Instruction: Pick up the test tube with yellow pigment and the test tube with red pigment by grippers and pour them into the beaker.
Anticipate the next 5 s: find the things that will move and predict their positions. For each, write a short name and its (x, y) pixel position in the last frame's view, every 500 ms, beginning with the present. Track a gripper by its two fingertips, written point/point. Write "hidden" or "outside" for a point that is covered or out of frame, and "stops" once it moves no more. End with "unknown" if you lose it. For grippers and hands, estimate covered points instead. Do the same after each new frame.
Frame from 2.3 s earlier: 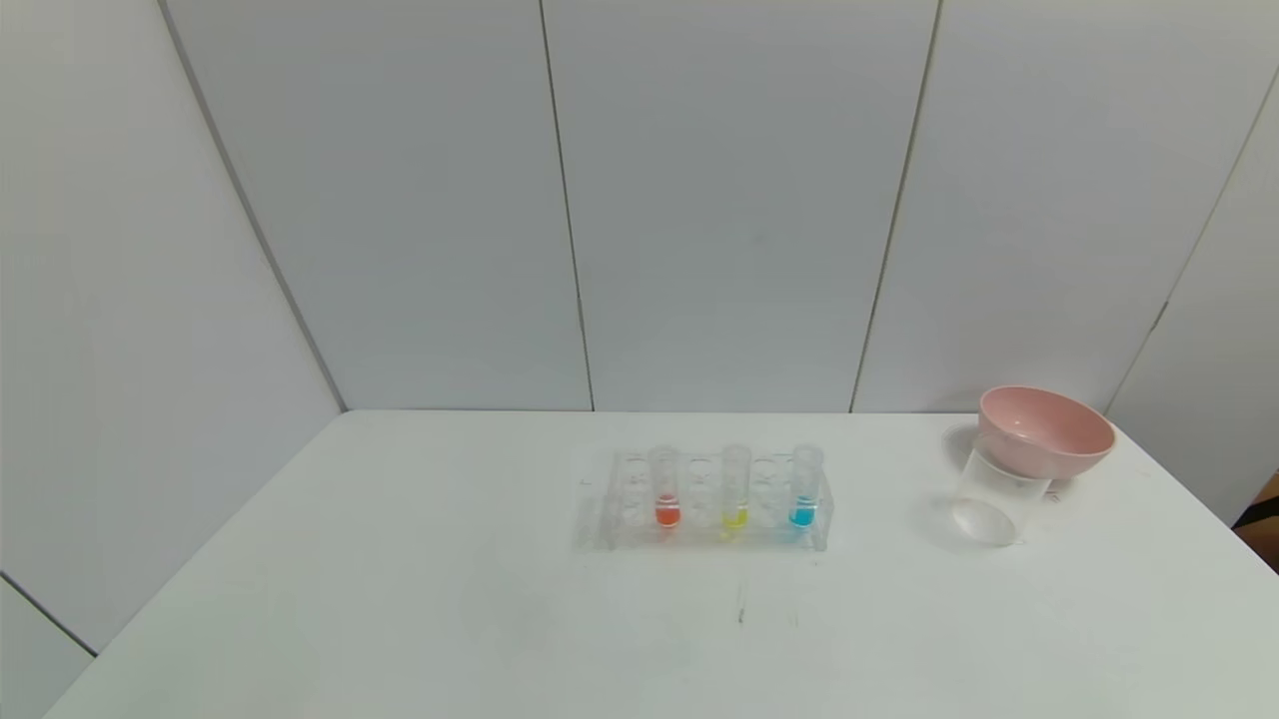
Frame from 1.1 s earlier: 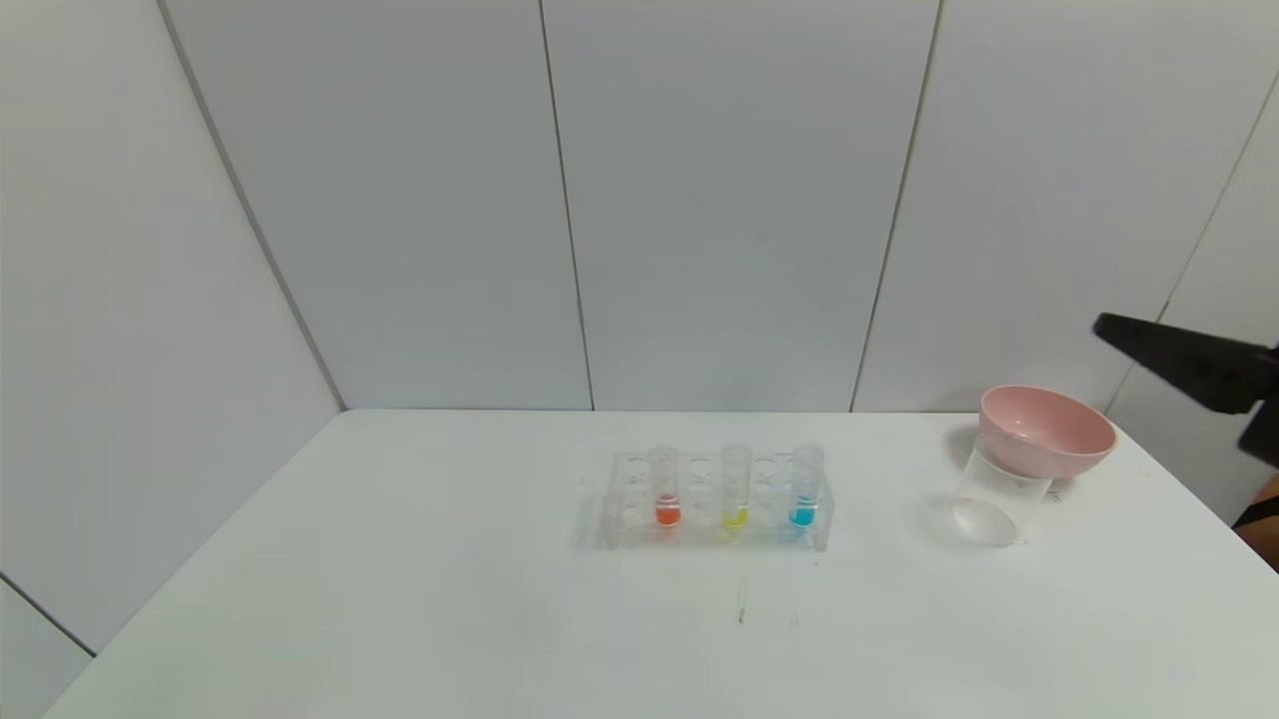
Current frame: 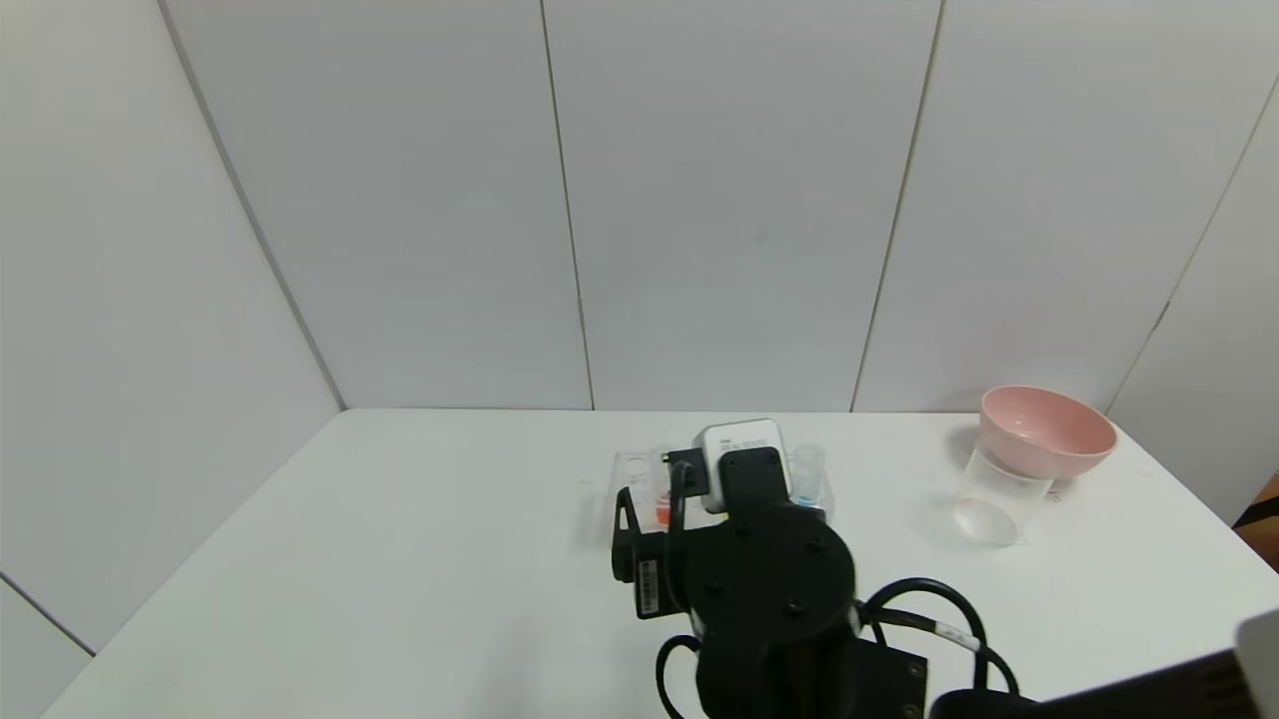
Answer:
test tube with red pigment: (665, 491) hidden hidden hidden hidden hidden hidden hidden (963, 340) (1095, 346) (1155, 374)
robot's right gripper: (635, 494)/(752, 479) (632, 470)/(726, 462) (644, 472)/(729, 465) (647, 479)/(726, 471) (666, 477)/(689, 474) (662, 470)/(684, 468) (654, 420)/(678, 419) (710, 366)/(735, 366) (946, 338)/(974, 340) (1129, 340)/(1160, 340) (1134, 378)/(1162, 368)

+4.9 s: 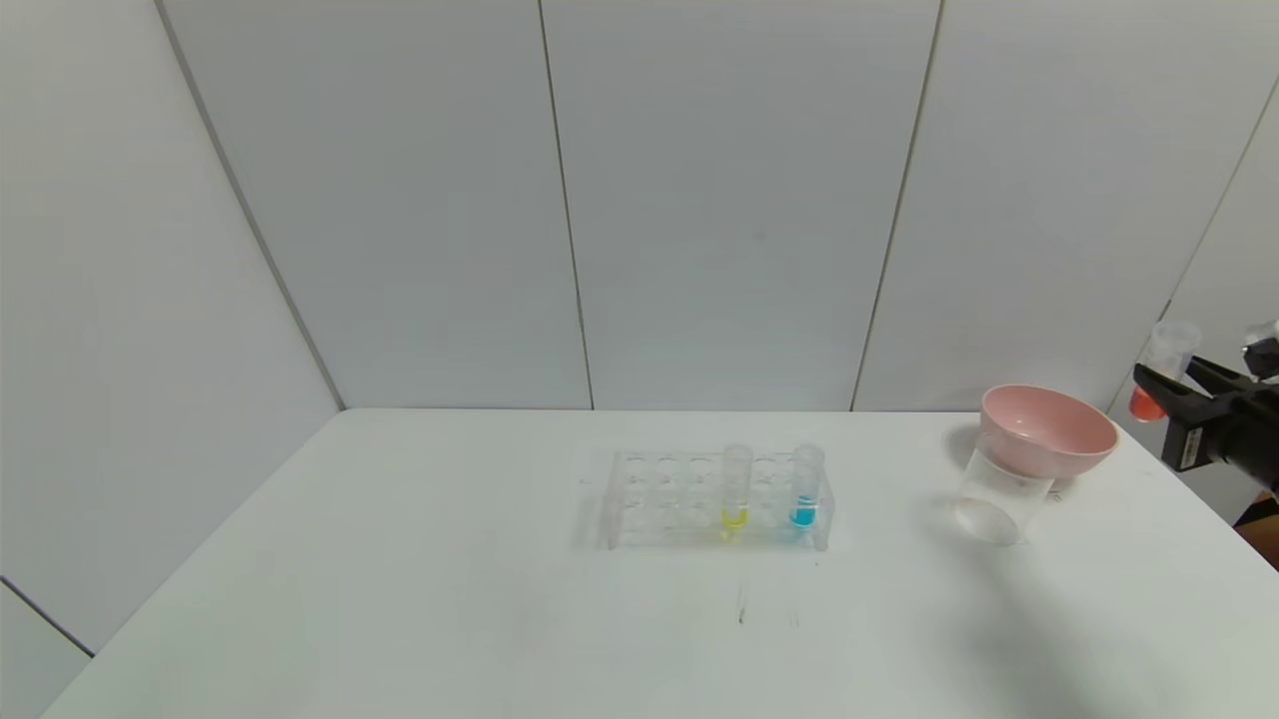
test tube with red pigment: (1159, 372) (1128, 386) (1119, 387) (1113, 392) (1107, 396) (1101, 399) (1096, 395) (1090, 391) (1084, 387) (1087, 383) (1091, 379)
robot's right gripper: (1139, 374)/(1168, 365) (1111, 386)/(1136, 371) (1102, 394)/(1124, 377) (1092, 393)/(1110, 374) (1087, 407)/(1101, 387) (1090, 406)/(1102, 385) (1091, 400)/(1101, 379) (1084, 397)/(1092, 376) stops

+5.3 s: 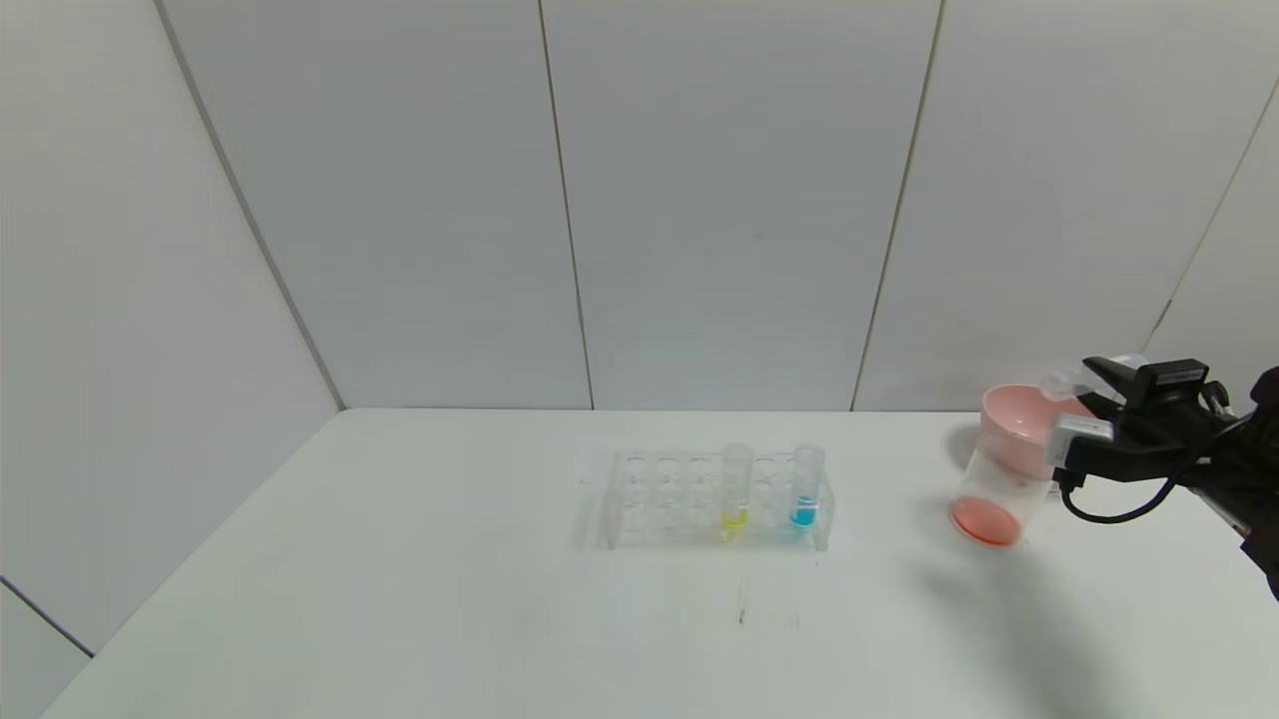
test tube with red pigment: (1093, 377) (1098, 333) (1092, 331) (1070, 395) (1062, 417) (1057, 429) (1053, 441) stops
robot's right gripper: (1083, 389)/(1089, 368) (1074, 336)/(1092, 316) (1059, 326)/(1083, 321) (1042, 368)/(1068, 365) (1024, 380)/(1084, 373) (1041, 324)/(1124, 313) (1045, 263)/(1144, 272) (977, 403)/(1085, 412) (847, 514)/(959, 495) (727, 549)/(832, 523) (695, 518)/(788, 503)

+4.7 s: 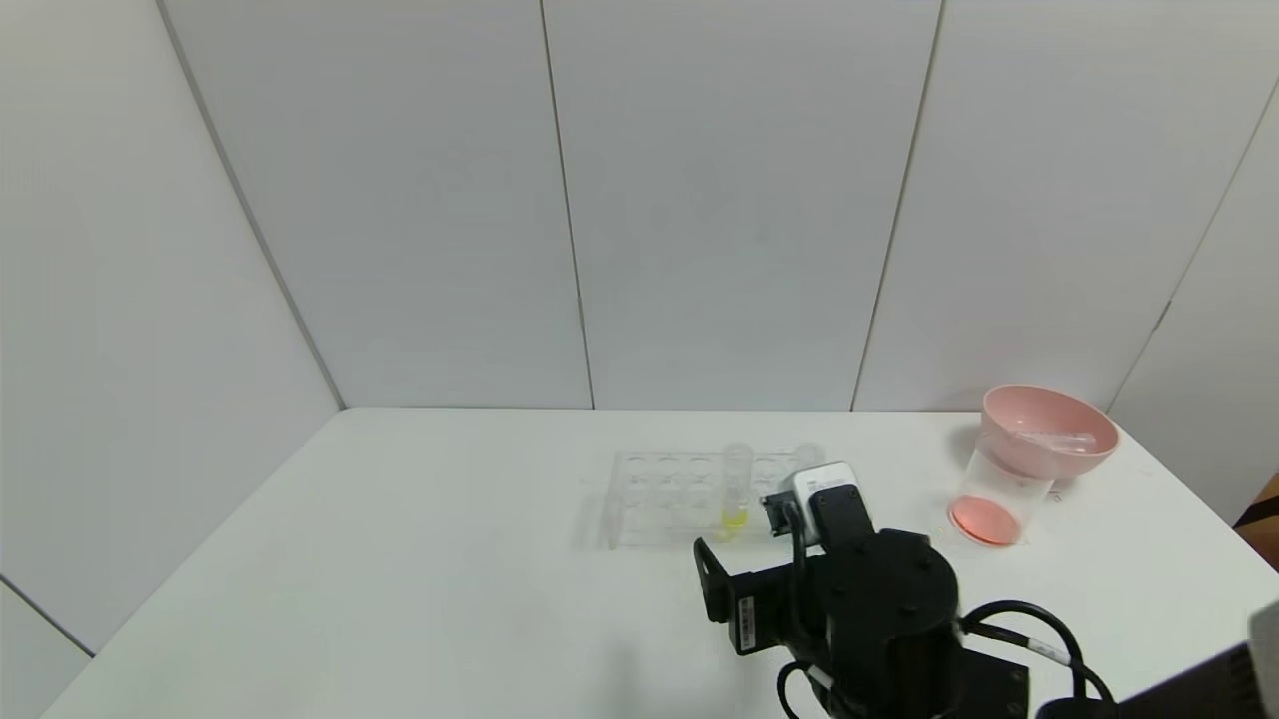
test tube with yellow pigment: (735, 491) hidden hidden hidden hidden hidden hidden (885, 322) (998, 322) (1136, 347) (1149, 386)
robot's right gripper: (710, 542)/(811, 520) (690, 509)/(782, 496) (687, 497)/(775, 487) (704, 487)/(754, 482) (715, 483)/(738, 481) (710, 461)/(734, 458) (710, 408)/(736, 407) (776, 340)/(806, 339) (998, 298)/(1031, 299) (1126, 347)/(1157, 339) (1128, 399)/(1152, 381)

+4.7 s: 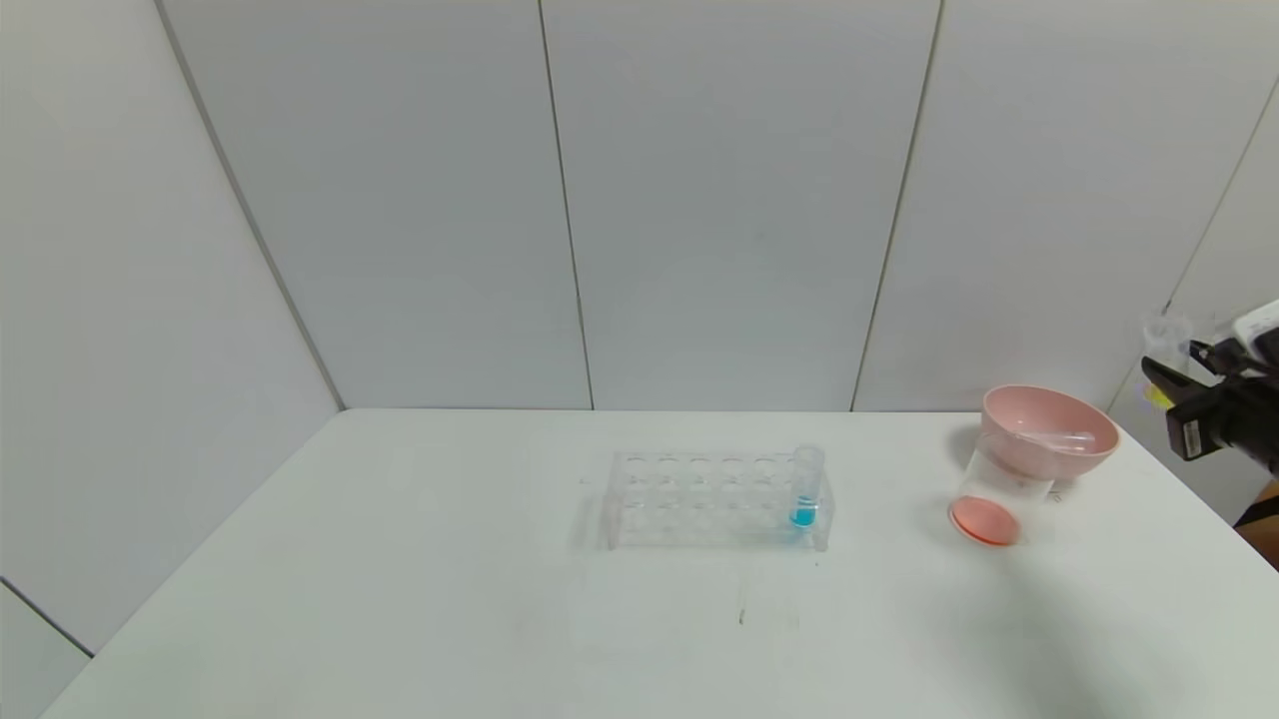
test tube with yellow pigment: (1165, 362) (1141, 399) (1124, 403) (1107, 405) (1091, 409) (1092, 406) (1092, 403) (1089, 399) (1089, 399) (1091, 399) (1082, 335)
robot's right gripper: (1147, 365)/(1177, 352) (1120, 409)/(1142, 390) (1106, 413)/(1123, 391) (1096, 423)/(1108, 400) (1085, 421)/(1095, 398) (1097, 415)/(1105, 392) (1089, 411)/(1097, 388) (1088, 410)/(1095, 387) (1088, 410)/(1095, 387) (1089, 408)/(1095, 386) (1063, 340)/(1084, 321)

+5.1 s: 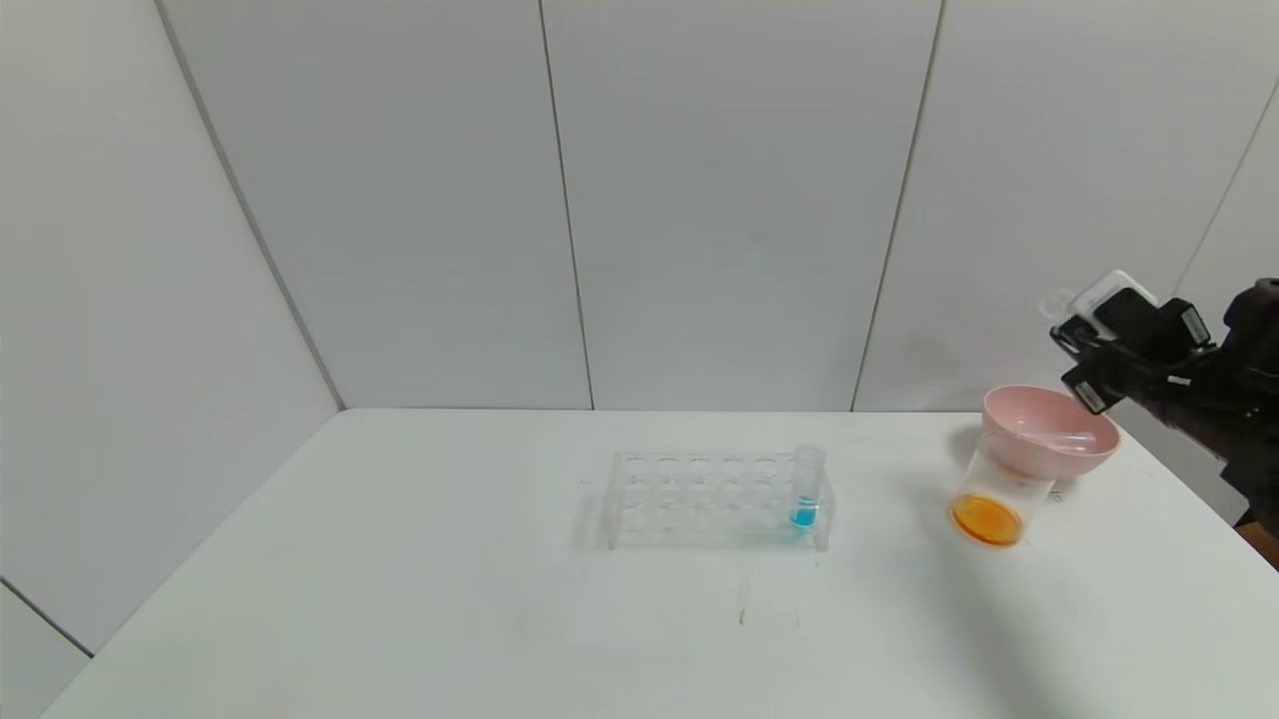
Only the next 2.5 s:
test tube with yellow pigment: (1081, 326) (1081, 363) (1081, 401) (1081, 435) stops
robot's right gripper: (1060, 335)/(1083, 318) (1059, 360)/(1084, 356) (1030, 377)/(1084, 370) (1049, 332)/(1131, 321) outside outside

